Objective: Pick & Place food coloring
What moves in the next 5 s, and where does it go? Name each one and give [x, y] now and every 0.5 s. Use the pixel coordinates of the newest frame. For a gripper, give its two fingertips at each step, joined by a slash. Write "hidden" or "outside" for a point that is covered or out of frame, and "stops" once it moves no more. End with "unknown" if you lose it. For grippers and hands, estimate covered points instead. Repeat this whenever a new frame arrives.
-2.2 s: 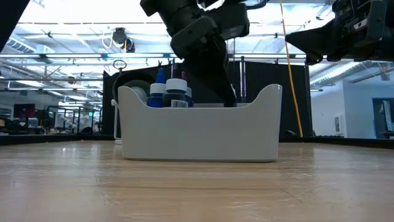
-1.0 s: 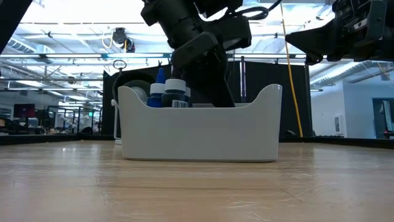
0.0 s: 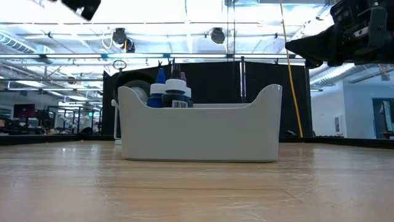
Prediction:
robot's left gripper: [107, 1]/[106, 1] [89, 24]/[88, 24] [96, 32]/[96, 32] [87, 42]/[87, 42] [85, 49]/[85, 49] [85, 49]/[85, 49] [85, 49]/[85, 49] [86, 59]/[86, 59] [87, 68]/[86, 68] [92, 71]/[91, 71] [94, 63]/[93, 63]
robot's right gripper: [287, 47]/[287, 47] [287, 52]/[287, 52] [286, 41]/[286, 41] [297, 43]/[297, 43] [297, 43]/[297, 43] [305, 43]/[305, 43] [309, 48]/[309, 48] [309, 49]/[309, 49] [309, 55]/[309, 55] stops

